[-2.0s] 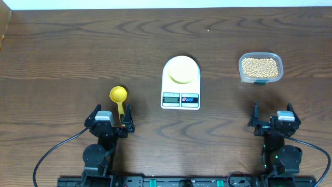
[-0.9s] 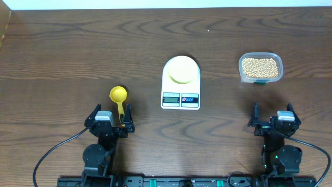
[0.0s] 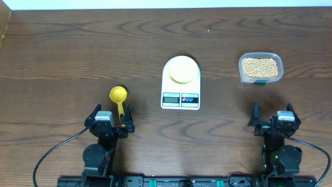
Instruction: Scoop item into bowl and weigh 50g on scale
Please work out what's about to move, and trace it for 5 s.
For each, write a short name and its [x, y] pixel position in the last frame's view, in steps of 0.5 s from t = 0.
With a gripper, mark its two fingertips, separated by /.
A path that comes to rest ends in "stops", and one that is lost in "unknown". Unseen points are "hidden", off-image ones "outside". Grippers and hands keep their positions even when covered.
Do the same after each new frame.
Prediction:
robot's left gripper: [101, 105]/[128, 106] [101, 105]/[128, 106] [101, 105]/[128, 106] [101, 105]/[128, 106] [101, 105]/[128, 106] [101, 105]/[128, 106] [101, 105]/[128, 106] [95, 101]/[124, 102] [97, 92]/[125, 93] [93, 86]/[122, 85] [92, 88]/[121, 86]

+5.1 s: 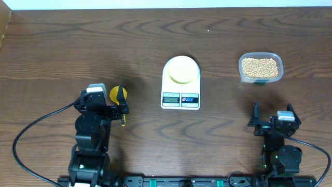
robot's left gripper: [91, 88]/[120, 86] [90, 88]/[119, 86] [88, 86]/[118, 83] [88, 86]/[118, 83] [89, 86]/[118, 83] [88, 87]/[118, 84] [85, 90]/[114, 85] [85, 84]/[114, 79] [70, 81]/[97, 71] [76, 78]/[103, 70] [83, 82]/[108, 76]

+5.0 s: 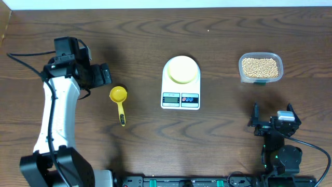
robot's left gripper: [83, 82]/[108, 76] [89, 87]/[112, 83] [93, 92]/[116, 88] [93, 90]/[116, 89] [95, 93]/[117, 92] [97, 95]/[119, 94] [98, 96]/[119, 95] [97, 95]/[119, 94] [102, 95]/[114, 94] [106, 95]/[110, 95] [108, 95]/[109, 95]

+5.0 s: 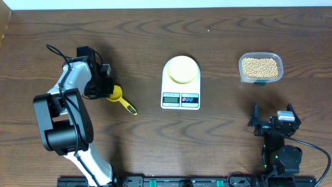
yellow measuring scoop: [120, 98] [118, 95] [111, 77] [107, 56] [98, 34] [93, 26] [91, 24] [91, 23] [91, 23] [100, 21] [111, 18]
robot's left gripper: [108, 95]/[109, 95] [106, 92]/[107, 92] [96, 72]/[97, 72] [91, 56]/[92, 55] [82, 30]/[83, 30] [77, 30]/[77, 29] [76, 30]/[76, 29] [76, 30]/[76, 29] [76, 30]/[77, 29] [77, 30]/[77, 29] [88, 21]/[88, 20]
robot's right gripper: [257, 103]/[287, 105] [257, 103]/[287, 105] [256, 103]/[287, 105] [257, 103]/[287, 105] [257, 103]/[287, 105] [257, 103]/[287, 105] [269, 97]/[300, 104] [270, 71]/[304, 75] [254, 25]/[282, 18] [237, 5]/outside [220, 12]/outside

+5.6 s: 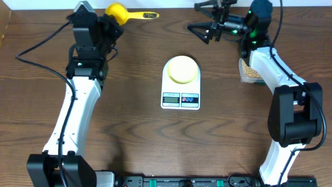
yellow measuring scoop: [127, 14] [138, 14] [144, 15] [147, 16] [148, 17] [148, 18] [149, 17] [159, 11] [185, 0] hidden hidden
robot's left gripper: [113, 18]/[113, 17] [126, 16]/[127, 16] [130, 16]/[130, 16] [133, 17]/[134, 16] [135, 17]/[135, 17] [135, 17]/[135, 17] [132, 21]/[141, 14] [129, 23]/[144, 11] [129, 23]/[144, 11] [126, 28]/[145, 20] [125, 32]/[144, 24]
robot's right gripper: [188, 26]/[194, 8] [180, 30]/[186, 11] [170, 31]/[172, 17] [167, 30]/[168, 19] [165, 28]/[166, 21] [163, 26]/[163, 25] [164, 24]/[164, 24] [175, 14]/[175, 14] [207, 1]/[207, 1] outside outside

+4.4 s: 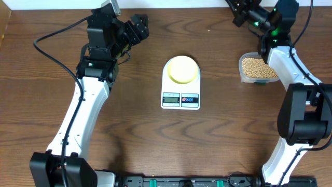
robot's left gripper: [127, 25]/[146, 17] [125, 32]/[144, 23] [120, 32]/[139, 23] [117, 35]/[137, 25] [117, 38]/[136, 28] [118, 37]/[138, 30] [136, 41]/[158, 43] [157, 57]/[178, 66] [167, 70]/[188, 79] [163, 79]/[184, 87] [164, 84]/[184, 92]
robot's right gripper: outside outside outside outside outside outside outside outside outside [221, 3]/[221, 3] [221, 4]/[221, 4]

